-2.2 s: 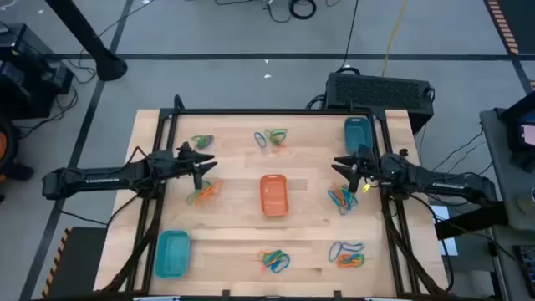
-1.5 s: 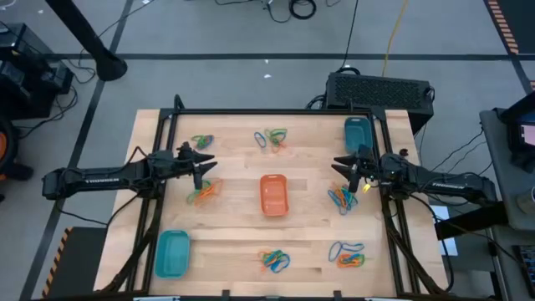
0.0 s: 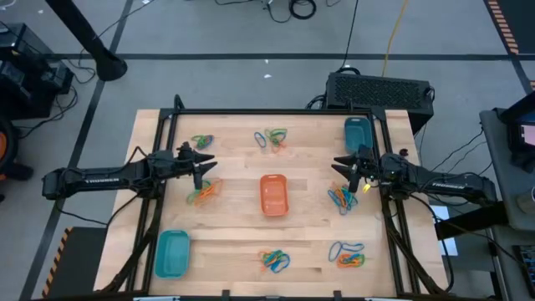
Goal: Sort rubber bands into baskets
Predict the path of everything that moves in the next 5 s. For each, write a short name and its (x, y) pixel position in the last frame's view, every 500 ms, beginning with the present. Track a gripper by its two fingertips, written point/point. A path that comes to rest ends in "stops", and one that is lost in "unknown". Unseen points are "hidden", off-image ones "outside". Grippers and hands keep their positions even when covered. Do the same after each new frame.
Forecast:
robot's left gripper: (215, 157)/(217, 163) (216, 159)/(218, 162) (218, 159)/(219, 163) (231, 164)/(231, 171) (245, 184)/(243, 193) (249, 180)/(248, 189) (251, 184)/(250, 192) (252, 185)/(251, 193) (243, 181)/(244, 189) stops
robot's right gripper: (331, 166)/(333, 160) (331, 165)/(333, 159) (333, 157)/(335, 151) (323, 170)/(323, 164) (318, 217)/(318, 209) (332, 207)/(337, 200) (332, 202)/(337, 196) (330, 201)/(334, 196) (336, 200)/(340, 196) (336, 200)/(337, 200) (335, 199)/(335, 199)

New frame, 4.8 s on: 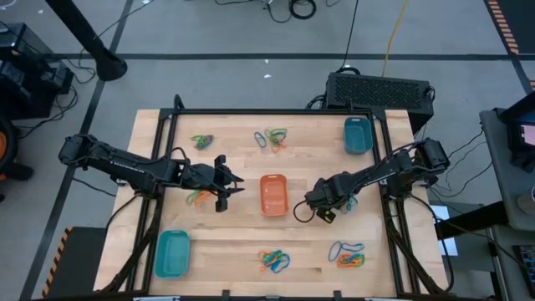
blue rubber band: hidden hidden hidden hidden (329, 201) hidden hidden hidden hidden hidden (272, 199)
robot's left gripper: (244, 181)/(244, 189) (244, 181)/(244, 189) (244, 183)/(244, 191) (244, 183)/(244, 191) (244, 183)/(244, 191) (244, 183)/(244, 191) (239, 183)/(239, 192) (238, 188)/(237, 196) (238, 187)/(237, 196) (243, 189)/(242, 198) (248, 195)/(246, 203)
robot's right gripper: (337, 199)/(337, 199) (331, 200)/(332, 200) (322, 205)/(325, 201) (325, 201)/(329, 194) (323, 200)/(327, 193) (325, 199)/(325, 199) (300, 202)/(300, 202) (272, 193)/(272, 193) (274, 194)/(275, 192) (285, 195)/(287, 190) (285, 228)/(286, 222)

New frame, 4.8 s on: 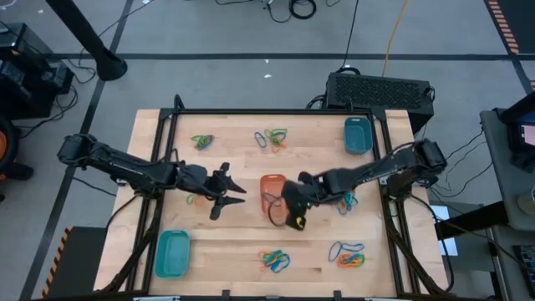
blue rubber band: (281, 263) (281, 263) (281, 263) (281, 263) (280, 262) (278, 260) (275, 255) (275, 251) hidden (275, 203) (276, 204)
blue rubber band: (274, 259) (274, 259) (274, 259) (274, 259) (274, 259) (274, 257) (268, 249) (265, 244) stops
robot's left gripper: (246, 193)/(245, 202) (248, 195)/(246, 204) (247, 196)/(246, 204) (247, 195)/(246, 204) (247, 196)/(245, 204) (247, 196)/(245, 204) (247, 196)/(245, 204) (247, 196)/(245, 204) (246, 196)/(244, 204) (235, 184)/(235, 192) (227, 172)/(229, 180)
robot's right gripper: (288, 210)/(290, 205) (291, 252)/(289, 246) (286, 270)/(283, 265) (288, 267)/(285, 263) (288, 265)/(288, 265) (282, 261)/(282, 261) (272, 266)/(272, 266) (282, 257)/(282, 257) (270, 232)/(270, 232) (274, 202)/(274, 202) (273, 199)/(274, 198)

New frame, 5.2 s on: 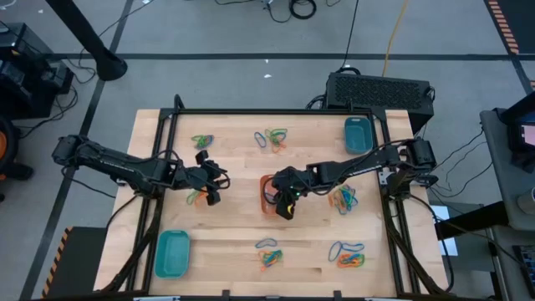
robot's left gripper: (227, 172)/(229, 179) (227, 172)/(229, 179) (227, 172)/(229, 180) (228, 167)/(230, 175) (212, 150)/(217, 156) (205, 138)/(211, 142) (205, 140)/(210, 145) (209, 139)/(214, 144) (208, 142)/(213, 146) stops
robot's right gripper: (274, 199)/(274, 197) (270, 186)/(271, 182) (265, 157)/(267, 154) (261, 148)/(262, 144) (256, 154)/(257, 150) (261, 191)/(261, 186) (259, 206)/(258, 201) stops

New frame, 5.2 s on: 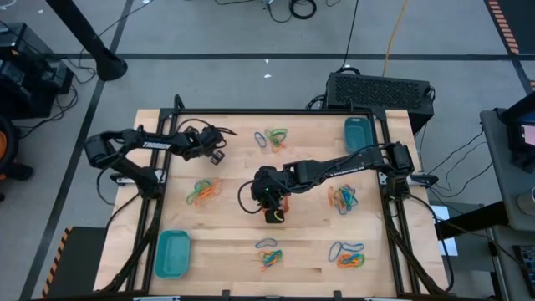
blue rubber band: hidden hidden hidden hidden hidden hidden (217, 156) (235, 181) (237, 187) (236, 190) (235, 192)
robot's left gripper: (208, 142)/(211, 145) (212, 142)/(215, 145) (207, 139)/(212, 145) (206, 140)/(211, 145) (208, 138)/(208, 138) (203, 141)/(203, 141) (223, 161)/(223, 161) (235, 186)/(235, 186) (237, 193)/(237, 193) (236, 197)/(236, 197) (236, 198)/(236, 198)
robot's right gripper: (259, 204)/(258, 200) (259, 204)/(258, 199) (259, 204)/(258, 199) (259, 204)/(258, 199) (260, 204)/(259, 200) (260, 205)/(260, 200) (252, 204)/(251, 199) (244, 199)/(243, 194) (242, 204)/(239, 194) (240, 203)/(237, 192) (240, 201)/(237, 190)

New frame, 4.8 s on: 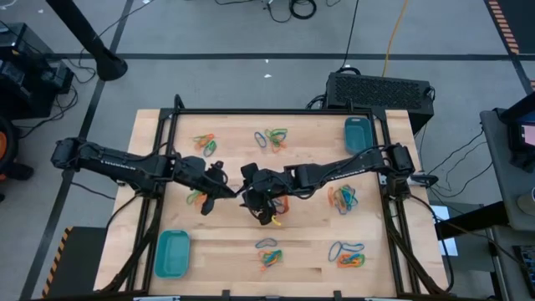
blue rubber band: (235, 191) (234, 192) (233, 193) hidden hidden hidden hidden (277, 192) stops
robot's left gripper: (236, 196)/(236, 196) (237, 199)/(237, 199) (238, 196)/(237, 200) (232, 184)/(233, 190) (232, 183)/(233, 189) (231, 182)/(232, 189) (228, 183)/(229, 189) (229, 190)/(229, 196) (247, 225)/(244, 232) (249, 235)/(246, 242) (247, 239)/(244, 246)
robot's right gripper: (240, 203)/(237, 192) (240, 198)/(237, 190) (243, 195)/(243, 194) (271, 193)/(271, 192) (275, 195)/(275, 194) (274, 195)/(274, 190) (274, 200)/(274, 193) (284, 228)/(283, 221) (296, 251)/(295, 243) (337, 233)/(338, 226) (353, 212)/(355, 206)

